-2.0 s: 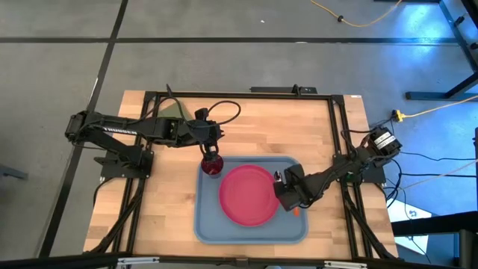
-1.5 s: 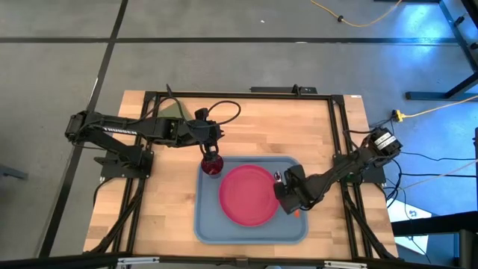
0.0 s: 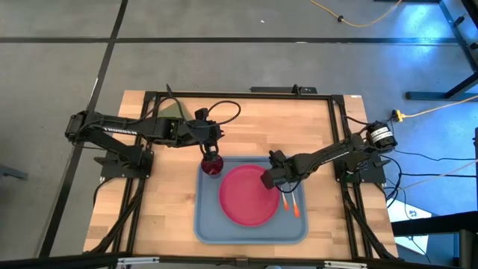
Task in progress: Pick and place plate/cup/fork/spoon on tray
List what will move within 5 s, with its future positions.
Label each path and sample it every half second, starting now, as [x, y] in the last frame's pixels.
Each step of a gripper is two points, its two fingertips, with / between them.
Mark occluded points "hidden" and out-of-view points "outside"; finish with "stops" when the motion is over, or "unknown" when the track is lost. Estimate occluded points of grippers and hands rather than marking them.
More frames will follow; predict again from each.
robot's right gripper: [276, 171]/[276, 171] [278, 173]/[279, 173] [277, 171]/[277, 171] [285, 190]/[286, 190] [282, 186]/[283, 186] [278, 191]/[278, 191] [276, 193]/[276, 193] stops

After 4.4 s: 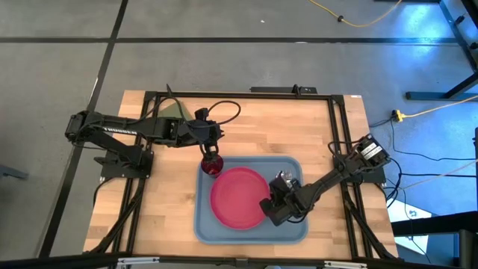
robot's right gripper: [271, 192]/[271, 192] [273, 195]/[273, 195] [274, 196]/[274, 196] [275, 197]/[275, 197] [278, 196]/[278, 196] [279, 201]/[279, 201] [282, 204]/[282, 204] [283, 206]/[283, 206] [284, 208]/[285, 208] stops

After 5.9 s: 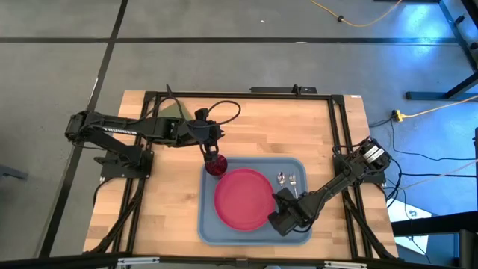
robot's left gripper: [224, 132]/[224, 134] [224, 132]/[224, 134] [224, 132]/[224, 134] [224, 132]/[224, 134] [224, 132]/[224, 135] [177, 139]/[178, 141] [179, 153]/[180, 155] [180, 163]/[180, 165] [179, 177]/[178, 179] stops
robot's right gripper: [285, 210]/[285, 210] [285, 209]/[285, 209] [278, 185]/[278, 185] [275, 178]/[275, 177] [279, 180]/[279, 180] [307, 156]/[308, 156] [310, 156]/[310, 156] [311, 154]/[311, 153] [311, 154]/[311, 154] [308, 162]/[308, 162] [303, 190]/[303, 189]

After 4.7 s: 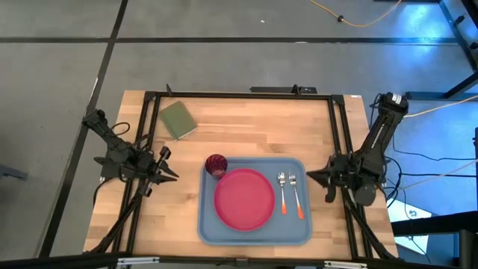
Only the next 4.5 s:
robot's right gripper: [307, 171]/[307, 170] [313, 214]/[313, 213] [295, 188]/[294, 187] [296, 176]/[295, 176] [294, 165]/[294, 164] stops

